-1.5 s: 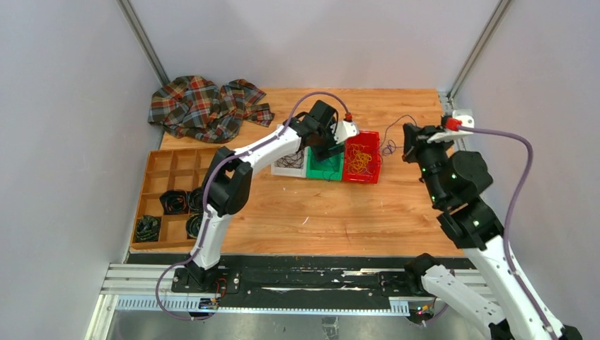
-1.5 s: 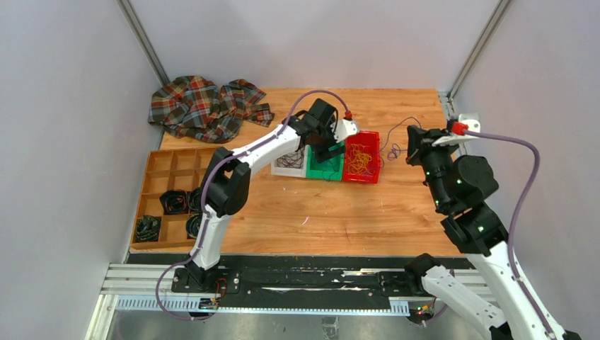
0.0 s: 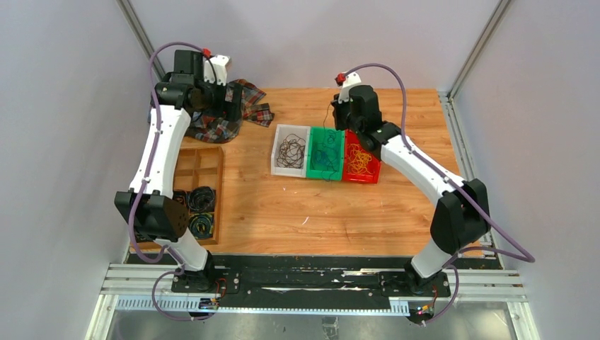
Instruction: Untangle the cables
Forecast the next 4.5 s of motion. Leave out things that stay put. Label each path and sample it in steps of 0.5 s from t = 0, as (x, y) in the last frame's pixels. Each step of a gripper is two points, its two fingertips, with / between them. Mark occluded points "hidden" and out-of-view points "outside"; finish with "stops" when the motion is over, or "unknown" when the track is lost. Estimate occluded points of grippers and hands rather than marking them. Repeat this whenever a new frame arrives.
thin blue cable: (327, 137) (325, 151) (326, 156) stops
robot's left gripper: (215, 110)/(241, 116) (213, 108)/(239, 114) (213, 109)/(239, 115) (217, 125)/(242, 131) (216, 174)/(239, 181) (215, 166)/(239, 171) (214, 164)/(238, 169) stops
robot's right gripper: (334, 113)/(335, 113) (334, 137)/(334, 136) (319, 156)/(328, 153) (327, 135)/(347, 130) (417, 160)/(440, 168) (430, 172)/(451, 184) (413, 174)/(436, 181) (400, 182)/(423, 185) (402, 167)/(425, 170) (401, 167)/(424, 170)

